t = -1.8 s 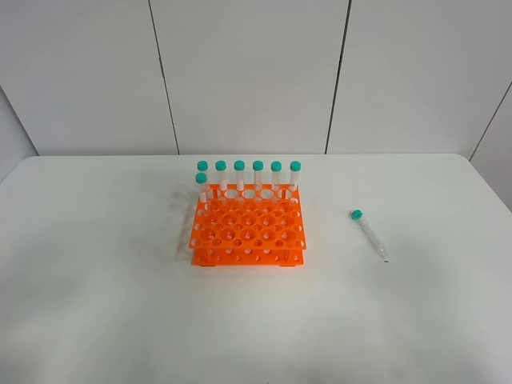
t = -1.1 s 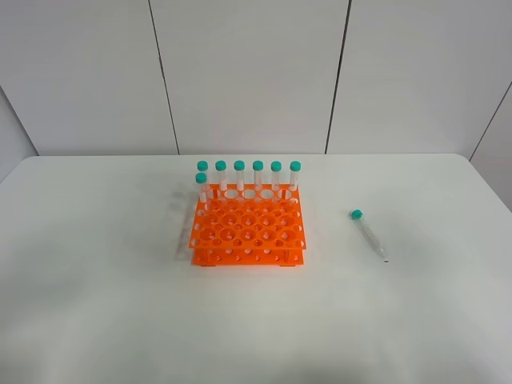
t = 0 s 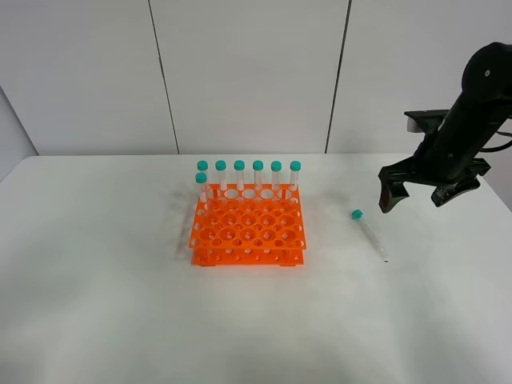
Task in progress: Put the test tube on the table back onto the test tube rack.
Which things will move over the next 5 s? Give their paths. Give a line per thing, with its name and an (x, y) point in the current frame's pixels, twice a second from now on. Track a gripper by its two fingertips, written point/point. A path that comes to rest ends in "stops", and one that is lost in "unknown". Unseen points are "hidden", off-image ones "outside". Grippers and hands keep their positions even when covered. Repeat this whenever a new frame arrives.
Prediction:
clear test tube with green cap: (370, 234) (370, 234) (370, 234) (370, 234) (370, 234) (370, 234) (370, 234) (371, 234) (375, 226) (379, 193) (355, 188)
right gripper: (384, 212)/(437, 206) (368, 204)/(418, 195) (372, 226)/(422, 220) (365, 234)/(413, 229) (358, 243)/(404, 238) (357, 245)/(403, 238) (355, 248)/(401, 241) (362, 248)/(393, 244) (374, 240)/(385, 239) (377, 210)/(387, 207) (359, 211)/(362, 204)

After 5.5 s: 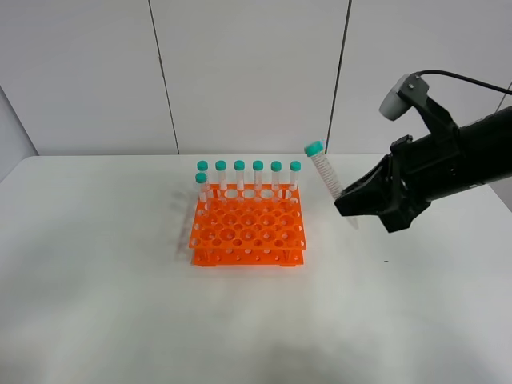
clear test tube with green cap: (331, 183) (314, 192) (298, 201) (290, 203) (284, 206) (277, 208) (270, 211) stops
left gripper: outside outside outside (70, 144)/(19, 158) (125, 151)/(79, 166) (194, 160)/(153, 176) (263, 168)/(227, 186) (279, 169)/(248, 186) (277, 168)/(252, 183) (271, 172)/(256, 181) (270, 174)/(260, 181)
right gripper: (340, 212)/(337, 201) (323, 220)/(320, 209) (306, 228)/(303, 217) (298, 230)/(295, 219) (291, 233)/(287, 221) (283, 237)/(280, 225) (275, 241)/(272, 229) (275, 241)/(272, 229) (276, 240)/(272, 228) (274, 242)/(271, 229) (266, 240)/(277, 224)

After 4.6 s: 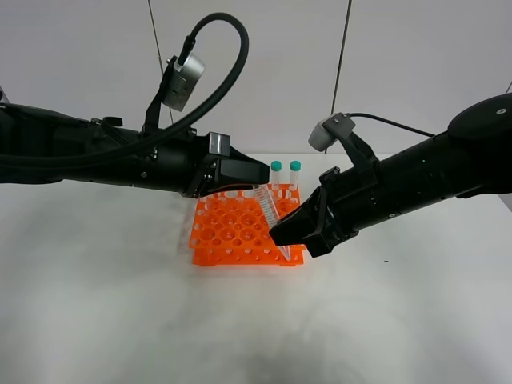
clear test tube with green cap: (270, 213) (273, 214) (274, 214) (274, 214) (274, 214) (274, 214) (274, 214) (274, 214) (270, 198) (245, 152) (207, 134)
left gripper: (269, 174)/(258, 181) (271, 174)/(261, 181) (271, 174)/(261, 181) (271, 174)/(261, 181) (271, 174)/(261, 181) (271, 174)/(261, 181) (271, 174)/(261, 181) (271, 174)/(261, 181) (266, 156)/(255, 164) (237, 106)/(226, 115) (206, 101)/(199, 102)
right gripper: (274, 242)/(270, 230) (263, 239)/(280, 222) (323, 182)/(346, 172) (387, 188)/(440, 183) (434, 217)/(500, 212) (475, 295)/(510, 294) outside outside outside outside outside

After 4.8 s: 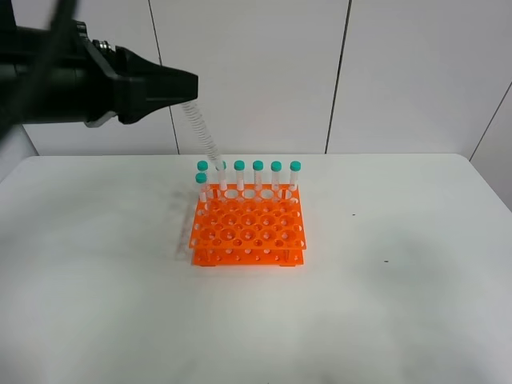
clear test tube with green cap: (201, 127) (221, 148) (242, 168) (242, 176) (226, 168) (226, 166) (223, 172) (222, 177) (223, 184) (224, 189) (225, 192)
left gripper: (197, 86)/(189, 93) (226, 130)/(219, 120) (256, 175)/(249, 148) (262, 184)/(254, 157) (248, 159)/(236, 146) (247, 155)/(234, 143) (244, 160)/(232, 146) (243, 166)/(231, 151) (244, 175)/(233, 160) (245, 181)/(234, 166) (247, 184)/(235, 170)

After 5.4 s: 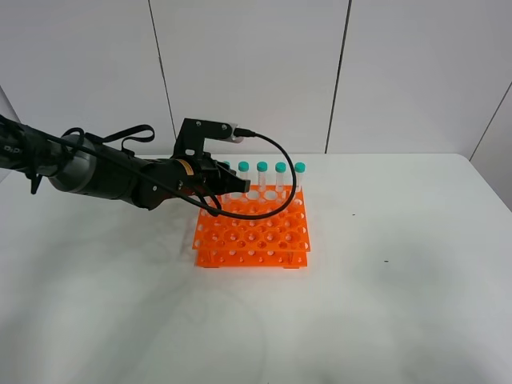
left gripper: (248, 186)/(235, 173) (248, 184)/(235, 172) (247, 189)/(235, 175) (246, 195)/(234, 179) (245, 193)/(234, 177) (237, 185)/(231, 170) (195, 199)/(196, 177) (165, 218)/(173, 190) (124, 227)/(103, 211) (69, 232)/(13, 233) (37, 284)/(0, 284)

